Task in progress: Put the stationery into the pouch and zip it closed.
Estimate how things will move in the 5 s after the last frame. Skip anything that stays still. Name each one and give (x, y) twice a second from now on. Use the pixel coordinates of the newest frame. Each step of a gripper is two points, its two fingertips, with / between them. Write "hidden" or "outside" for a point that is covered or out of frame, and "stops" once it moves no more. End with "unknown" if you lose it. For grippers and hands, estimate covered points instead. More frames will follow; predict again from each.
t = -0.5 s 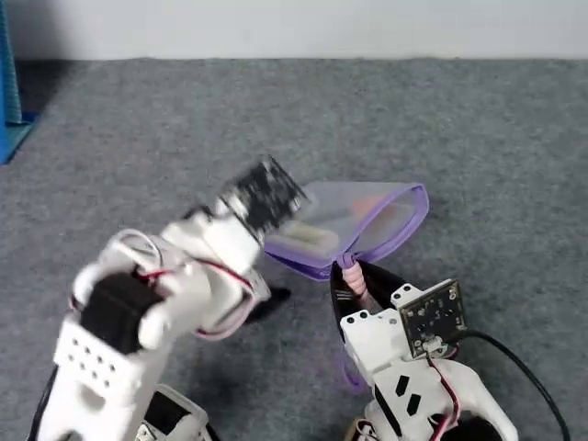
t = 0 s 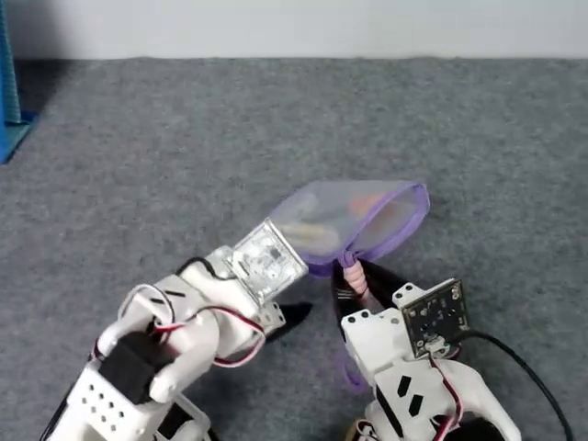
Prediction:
purple-trimmed mesh pouch: (344, 227) (343, 231) (342, 234) (342, 238) (338, 232) (336, 230) (332, 226) stops
orange-capped marker: (338, 214) (340, 219) (342, 223) (344, 228) (340, 225) (336, 225) (333, 221) stops
green and white glue stick: (311, 232) (311, 236) (312, 239) (312, 243) (312, 239) (309, 238) (306, 235) stops
pale yellow pen: (297, 231) (298, 236) (300, 240) (301, 245) (298, 246) (294, 247) (290, 247) stops
white and cream pen: (294, 241) (295, 244) (296, 248) (298, 252) (294, 252) (290, 254) (287, 254) stops
pale green eraser: (297, 209) (298, 214) (300, 219) (301, 224) (303, 225) (301, 225) (298, 224) stops
left gripper: (277, 265)/(312, 305) (294, 262)/(319, 296) (310, 259)/(325, 287) (326, 256)/(332, 278) (315, 259)/(325, 272) (307, 259)/(315, 269) (302, 257)/(309, 265) stops
right gripper: (335, 262)/(356, 259) (332, 270)/(354, 266) (329, 278)/(351, 273) (325, 286)/(348, 280) (376, 247)/(395, 237) (433, 210)/(447, 206) (436, 214)/(459, 213) (411, 224)/(439, 220) (392, 223)/(417, 216) (372, 222)/(396, 211) (405, 209)/(428, 202)

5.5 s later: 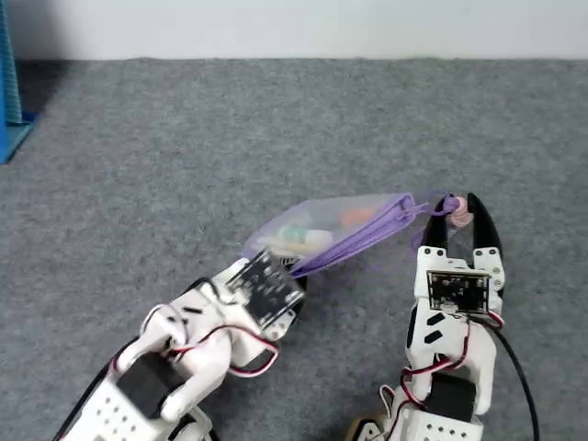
purple-trimmed mesh pouch: (330, 232) (367, 255) (336, 266) (306, 266) (277, 266) stops
orange-capped marker: (328, 228) (362, 225) (339, 233) (311, 237) (282, 240) stops
green and white glue stick: (305, 236) (350, 242) (323, 245) (294, 246) (266, 246) stops
pale yellow pen: (287, 245) (343, 255) (311, 257) (281, 255) (250, 254) stops
white and cream pen: (283, 252) (338, 266) (305, 267) (276, 266) (246, 265) stops
pale green eraser: (293, 226) (301, 235) (280, 226) (254, 217) (227, 209) stops
left gripper: (298, 259)/(305, 268) (264, 263)/(268, 266) (226, 243)/(266, 264) (203, 247)/(246, 263) (179, 251)/(225, 263) (168, 258)/(208, 268) (157, 265)/(190, 273) (150, 273)/(176, 279) (147, 287)/(165, 291) (128, 289)/(145, 292) (126, 289)/(143, 292)
right gripper: (447, 195)/(470, 193) (467, 210)/(495, 204) (432, 232)/(486, 233) (404, 257)/(459, 254) (377, 282)/(432, 275) (387, 288)/(434, 281) (396, 294)/(437, 287) (408, 298)/(439, 292) (423, 296)/(438, 294) stops

